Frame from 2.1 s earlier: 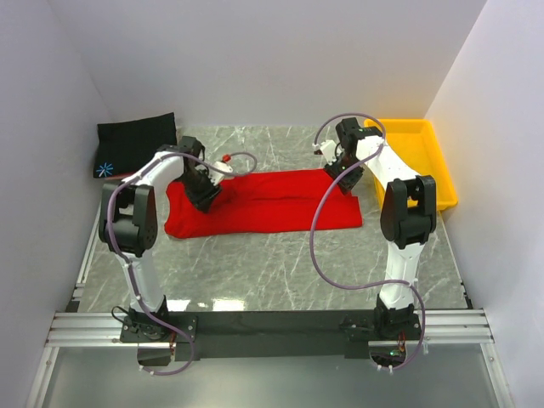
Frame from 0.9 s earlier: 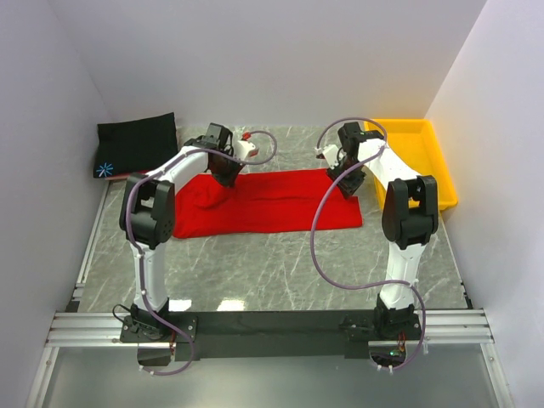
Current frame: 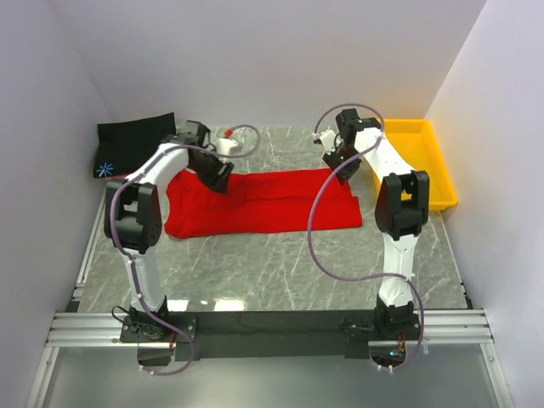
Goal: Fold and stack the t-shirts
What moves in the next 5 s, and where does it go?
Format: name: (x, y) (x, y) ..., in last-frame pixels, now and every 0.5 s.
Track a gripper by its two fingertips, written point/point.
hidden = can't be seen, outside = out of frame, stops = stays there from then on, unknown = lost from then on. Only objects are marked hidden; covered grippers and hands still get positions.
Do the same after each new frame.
red t-shirt: (263, 203) (263, 204) (270, 217) (273, 205) (275, 206) (278, 215) (279, 214) (275, 214) (268, 218) (266, 214) (267, 206)
robot's left gripper: (220, 186)/(228, 193) (203, 193)/(207, 194) (215, 198)/(217, 198) (231, 163)/(236, 165) (206, 139)/(229, 142) (223, 177)/(227, 177) (234, 183)/(234, 183) (246, 167)/(248, 167) (240, 175)/(243, 175) (246, 180)/(248, 180) (246, 166)/(247, 166)
robot's right gripper: (341, 184)/(344, 182) (339, 198)/(339, 198) (348, 242)/(348, 242) (347, 223)/(347, 223) (337, 229)/(337, 229) (326, 247)/(326, 247) (327, 233)/(327, 233) (312, 254)/(312, 254) (294, 269)/(294, 269) (292, 269)/(292, 269) (292, 254)/(292, 254)

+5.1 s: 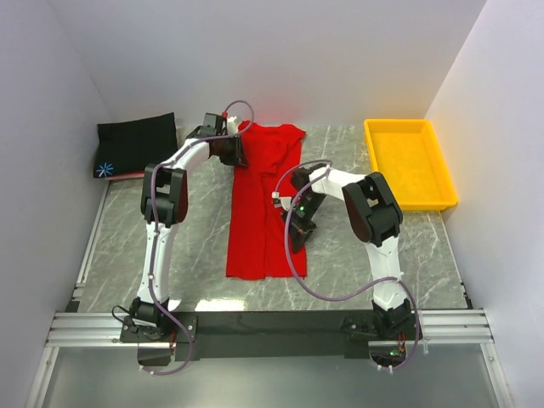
red t-shirt: (267, 203) (266, 203) (266, 203) (266, 203) (266, 203) (266, 203) (267, 206) (267, 202) (267, 193) (267, 186) (267, 180)
robot's left gripper: (245, 165)/(248, 165) (220, 150)/(237, 151) (204, 228)/(210, 245) (227, 253)/(227, 274) (228, 253)/(227, 273) (233, 270)/(230, 286) (232, 276)/(232, 276) (230, 269)/(230, 269) (234, 228)/(234, 228) (236, 189)/(236, 189) (237, 174)/(237, 181)
robot's right gripper: (294, 252)/(294, 252) (292, 253)/(294, 252) (310, 253)/(312, 248) (307, 275)/(306, 265) (300, 274)/(300, 274) (300, 275)/(300, 275) (301, 280)/(301, 280) (304, 278)/(304, 278) (302, 238)/(302, 238) (299, 200)/(299, 200) (299, 190)/(300, 180)

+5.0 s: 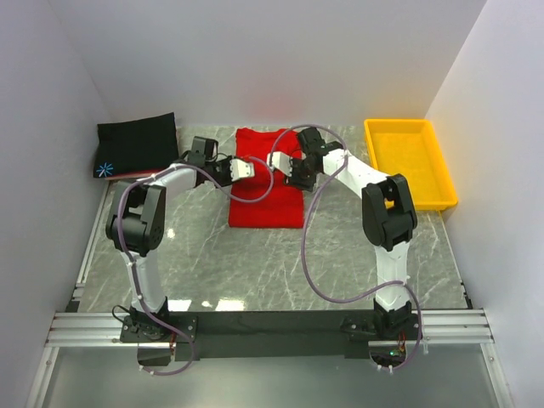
red t-shirt: (267, 179) (267, 179) (267, 179) (267, 179) (266, 180) (263, 185) (260, 191) (259, 191) (260, 193) (262, 207) (264, 219)
robot's left gripper: (236, 173)/(237, 180) (221, 179)/(224, 192) (231, 212)/(232, 225) (234, 220)/(234, 230) (234, 225)/(234, 225) (231, 225)/(231, 225) (229, 237)/(229, 237) (229, 239)/(229, 239) (228, 240)/(228, 240) (224, 249)/(224, 249) (222, 241)/(222, 241)
robot's right gripper: (299, 189)/(300, 179) (301, 206)/(303, 196) (297, 236)/(297, 226) (296, 232)/(296, 230) (297, 229)/(297, 229) (297, 227)/(297, 227) (296, 244)/(297, 237) (295, 246)/(295, 242) (294, 245)/(294, 245) (298, 254)/(298, 254) (303, 251)/(303, 251)

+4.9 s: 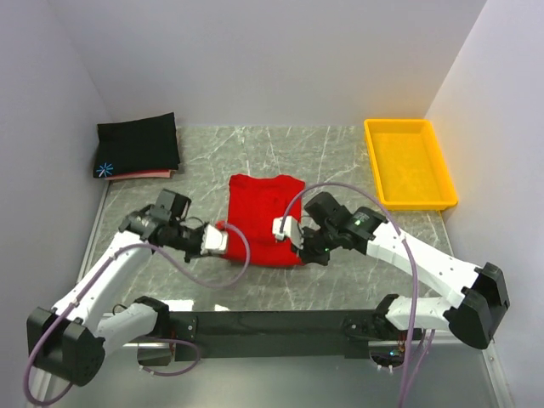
red t-shirt: (264, 221) (264, 210) (264, 198) (266, 199) (269, 202) (271, 203) (271, 201) (272, 199) (273, 196) stops
robot's left gripper: (221, 255)/(221, 255) (225, 196)/(225, 196) (238, 164)/(238, 164) (247, 169)/(248, 171) (236, 188)/(236, 188) (238, 175)/(239, 176) (220, 157)/(227, 159) (244, 178)/(245, 177) (240, 171)/(241, 170) (254, 197)/(255, 196) (248, 189)/(249, 188)
robot's right gripper: (302, 262)/(302, 262) (303, 207)/(303, 207) (299, 174)/(299, 174) (306, 184)/(306, 184) (301, 180)/(301, 180) (303, 177)/(303, 177) (299, 170)/(304, 166) (283, 188)/(285, 188) (292, 177)/(295, 177) (286, 198)/(288, 198) (288, 193)/(290, 194)

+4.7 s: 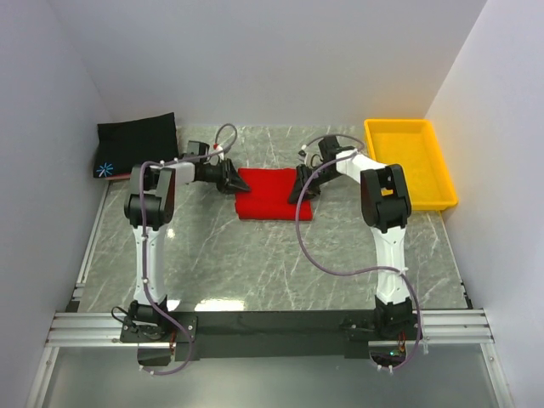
robot's left gripper: (249, 191)/(250, 190) (260, 201)/(261, 200) (247, 215)/(248, 214) (221, 187)/(227, 185) (133, 141)/(152, 134) (113, 147)/(138, 137) (133, 169)/(150, 159) (204, 204)/(215, 188) (239, 200)/(247, 182) (254, 197)/(260, 182) (256, 189)/(258, 185)
robot's right gripper: (288, 201)/(290, 202) (282, 197)/(284, 197) (287, 213)/(289, 215) (301, 196)/(305, 196) (234, 191)/(240, 186) (231, 221)/(239, 212) (243, 218)/(243, 218) (255, 202)/(255, 202) (251, 203)/(251, 203) stops

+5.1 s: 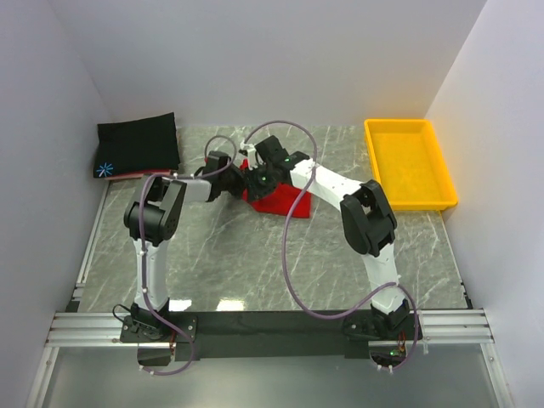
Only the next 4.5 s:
red t-shirt: (275, 192) (241, 167) (191, 133) (188, 136) (162, 122) (148, 135) (143, 138) stops
robot's left gripper: (256, 187)/(258, 184) (219, 159)/(221, 159) (188, 117)/(189, 117) (183, 119)/(184, 119) (151, 107)/(152, 106) (129, 128)/(130, 127) (123, 138)/(124, 138) (107, 136)/(120, 137) (86, 109)/(96, 110) (113, 155)/(116, 154)
robot's right gripper: (249, 200)/(252, 199) (278, 178)/(292, 173) (280, 183)/(294, 177) (281, 184)/(295, 178) (281, 186)/(295, 180) (281, 191)/(294, 184) (280, 191)/(293, 185) (281, 192)/(293, 185) (282, 199)/(295, 192) (285, 204)/(297, 198)

